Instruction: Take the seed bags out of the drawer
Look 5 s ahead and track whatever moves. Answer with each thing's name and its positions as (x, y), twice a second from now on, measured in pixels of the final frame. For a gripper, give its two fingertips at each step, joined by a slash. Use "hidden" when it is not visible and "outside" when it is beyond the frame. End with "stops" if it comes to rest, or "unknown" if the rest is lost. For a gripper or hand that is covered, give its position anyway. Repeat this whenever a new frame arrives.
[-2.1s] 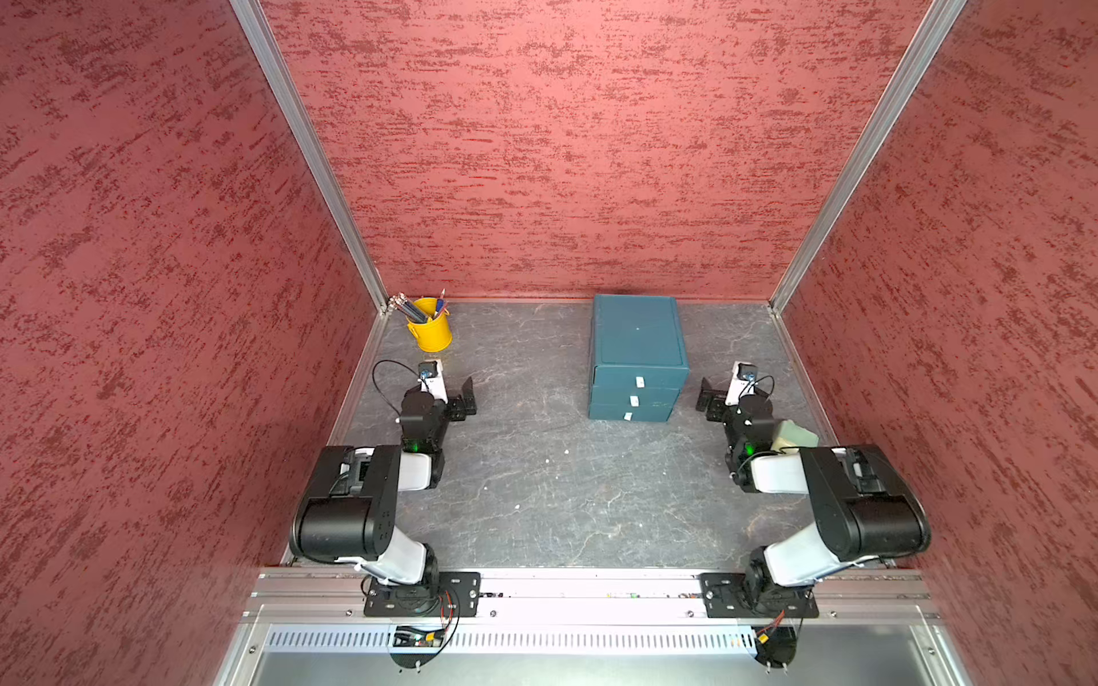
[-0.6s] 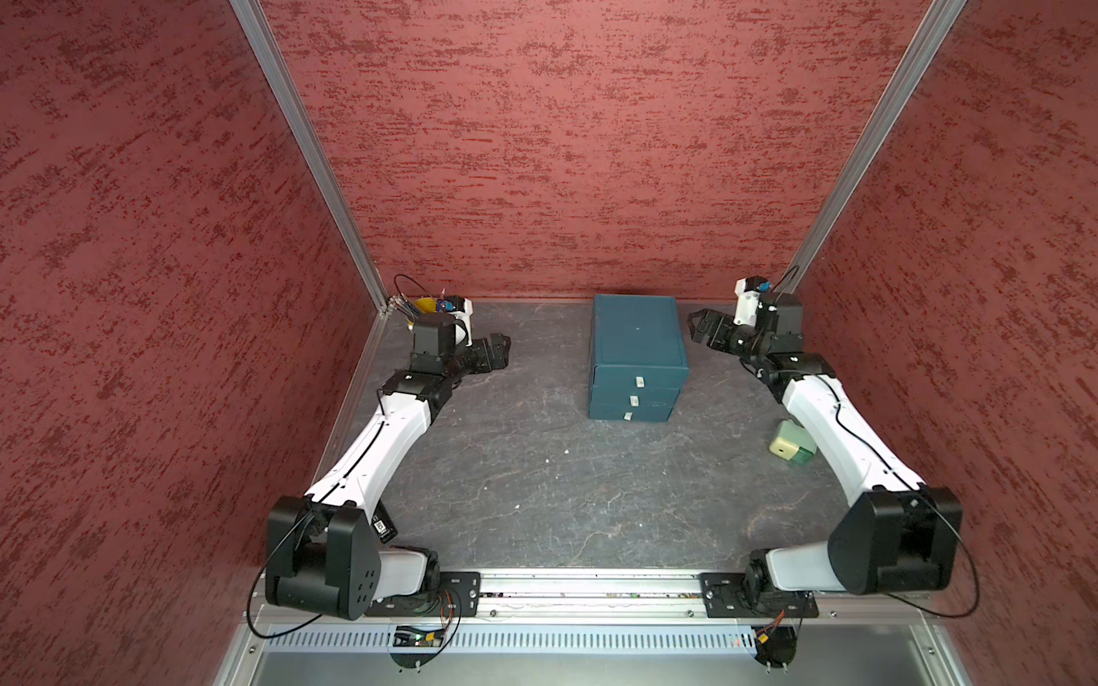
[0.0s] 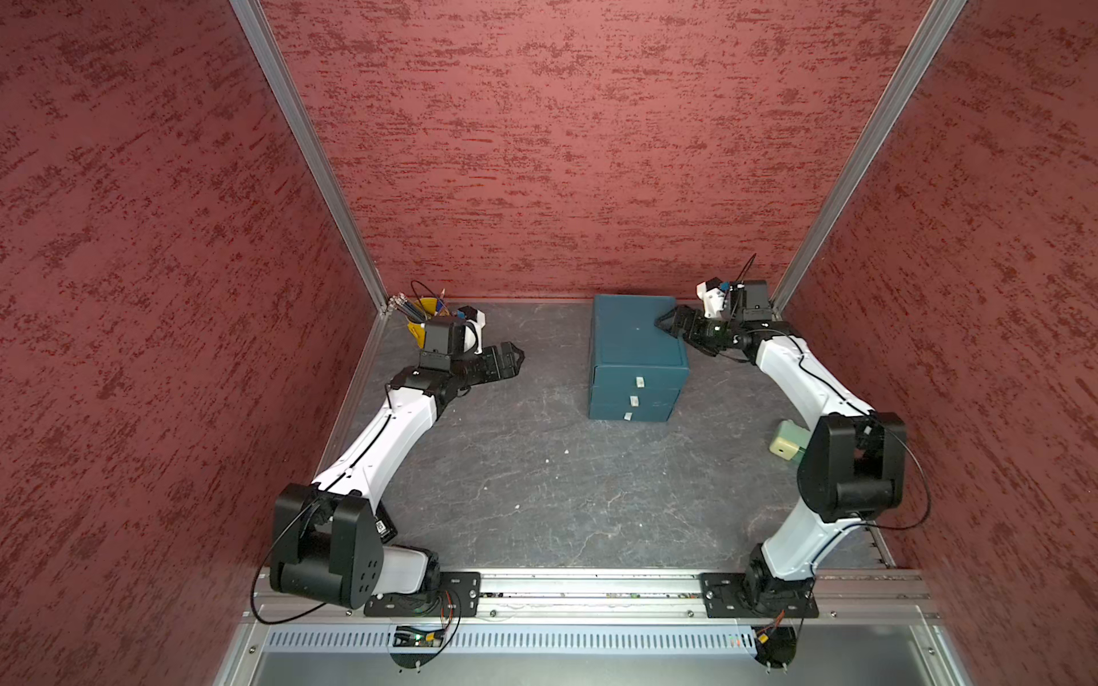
teal drawer cabinet: (637, 357) (608, 362) (561, 372) (545, 379) (555, 379) (578, 374) stops
teal top drawer: (640, 377) (612, 382) (565, 393) (549, 401) (560, 400) (587, 394) stops
teal middle drawer: (635, 396) (608, 401) (565, 412) (550, 420) (560, 419) (585, 413) stops
left gripper: (523, 352)/(518, 365) (523, 353)/(518, 368) (516, 356)/(513, 371) (521, 366)/(517, 382) (546, 380)/(541, 399) (573, 379)/(568, 398) (561, 366)/(556, 385) stops
right gripper: (657, 317)/(662, 328) (621, 326)/(626, 336) (573, 338)/(578, 348) (563, 350)/(568, 362) (590, 355)/(595, 370) (590, 401)/(597, 417) (587, 405)/(594, 418) (588, 398)/(593, 411) (587, 400)/(591, 409) (587, 399)/(590, 405) (591, 409)/(594, 414)

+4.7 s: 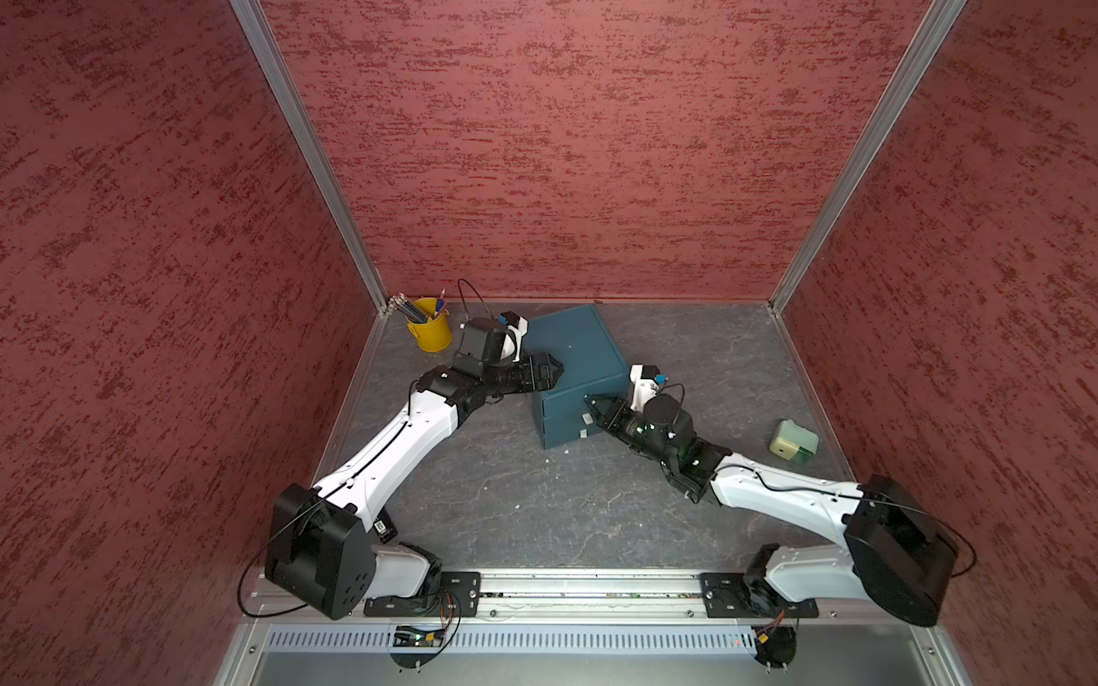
teal top drawer: (587, 394) (589, 403) (594, 414) (598, 423) stops
orange flower seed bag: hidden (578, 398) (583, 408) (588, 419) stops
right gripper: (587, 398)/(590, 403) (594, 418)/(598, 424) (603, 441)/(606, 446) (611, 455)/(615, 460) (613, 459)/(617, 467) (610, 461)/(616, 472) (612, 449)/(621, 470) (611, 403)/(617, 428) (606, 398)/(613, 422) (600, 399)/(607, 423) (594, 401)/(600, 425)

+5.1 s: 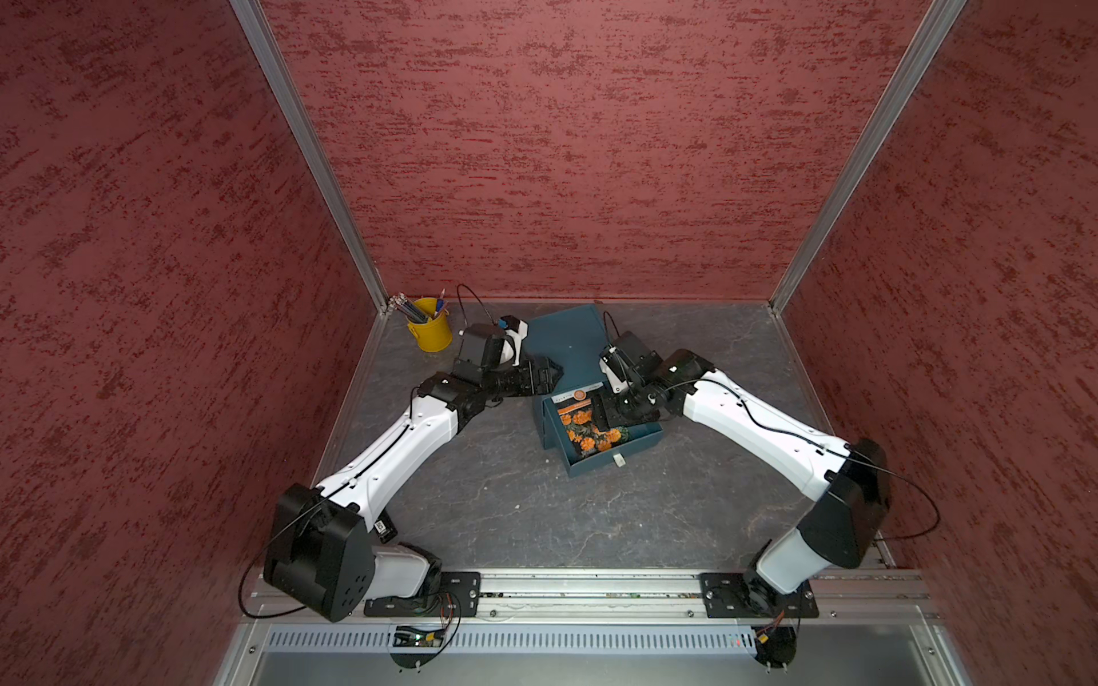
right gripper: (592, 401)/(599, 425) (585, 405)/(593, 429) (582, 405)/(589, 427) (586, 405)/(593, 425) (593, 410)/(597, 424) (595, 413)/(597, 422) (597, 412)/(599, 418) (604, 403)/(606, 410) (614, 398)/(615, 405) (629, 396)/(630, 403) (631, 396)/(633, 404)

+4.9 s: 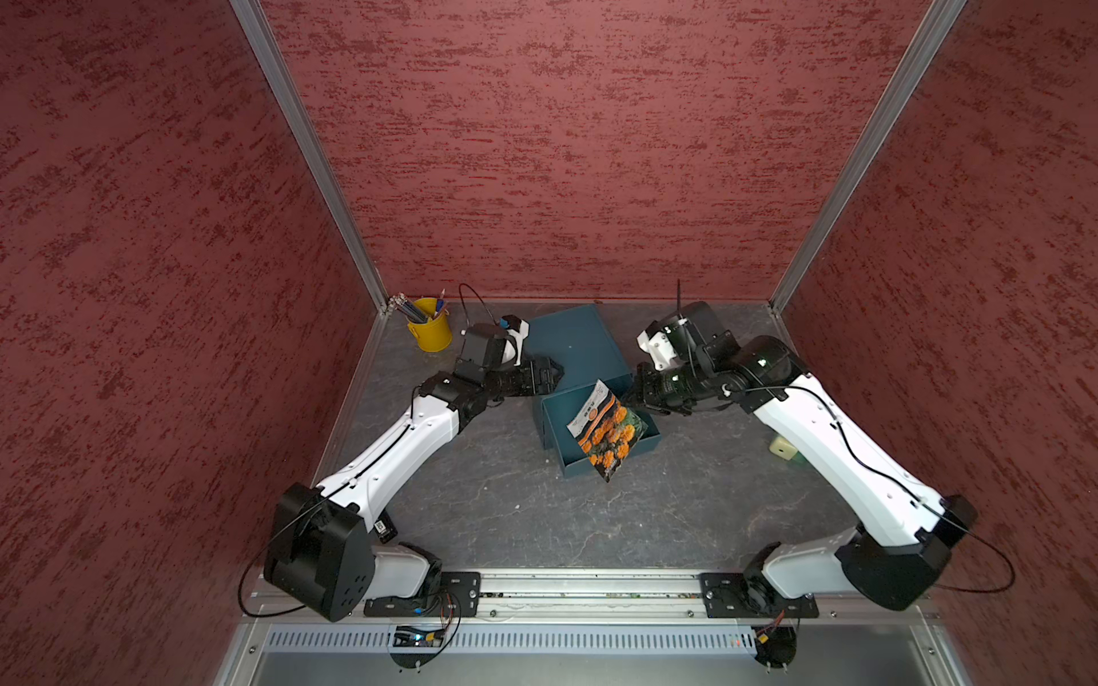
orange flower seed bag: (607, 429) (590, 430) (590, 429) (590, 429) (587, 429) (597, 423) (625, 410) (661, 393) (680, 381) (672, 378) (667, 388)
right gripper: (633, 396)/(635, 403) (618, 394)/(623, 408) (614, 390)/(620, 406) (611, 396)/(618, 413) (610, 406)/(615, 418) (618, 400)/(621, 407) (641, 381)/(643, 386) (680, 367)/(682, 372) (698, 357)/(700, 362) (685, 354)/(686, 359) (687, 359)/(691, 370)

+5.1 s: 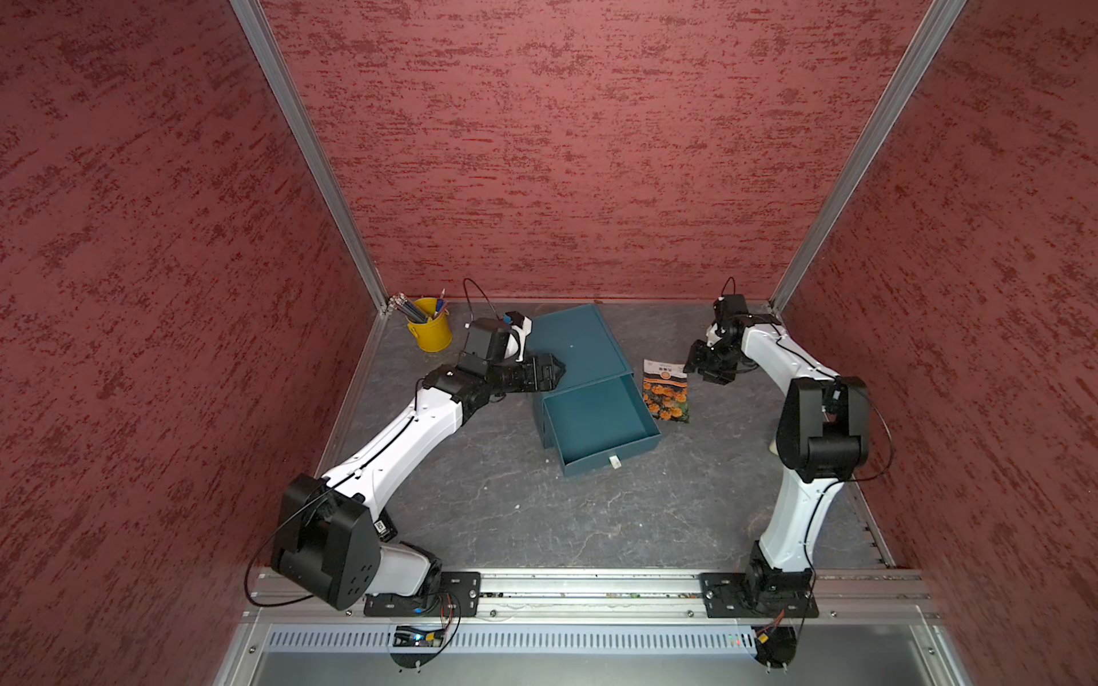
teal top drawer: (599, 425) (599, 425) (599, 425) (598, 424) (597, 422) (594, 415) (589, 402) stops
right gripper: (688, 360)/(693, 372) (686, 355)/(693, 369) (659, 412)/(666, 436) (621, 456)/(636, 482) (595, 460)/(606, 488) (579, 448)/(590, 476) (567, 421)/(576, 450) (559, 410)/(568, 437) (565, 405)/(573, 431) (587, 436)/(595, 460) (583, 426)/(591, 443)

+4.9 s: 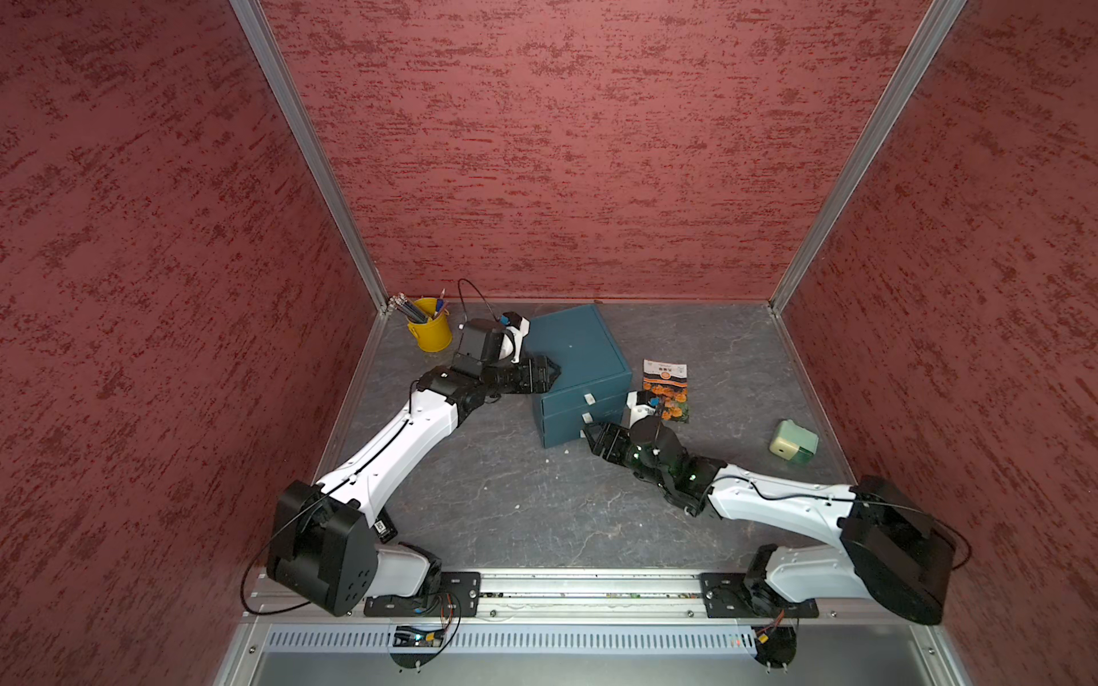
teal middle drawer: (585, 413) (585, 413) (585, 413) (589, 420) (593, 426) (597, 433) stops
pink flower seed bag: hidden hidden hidden hidden (588, 415) (591, 425) (595, 437) stops
right gripper: (583, 427)/(592, 446) (580, 420)/(585, 432) (585, 418)/(588, 425) (594, 432)/(597, 438) (602, 445)/(606, 450) (607, 460)/(610, 465) (611, 476)/(614, 481) (610, 479)/(615, 490) (606, 467)/(616, 488) (601, 432)/(610, 459) (598, 420)/(606, 446)

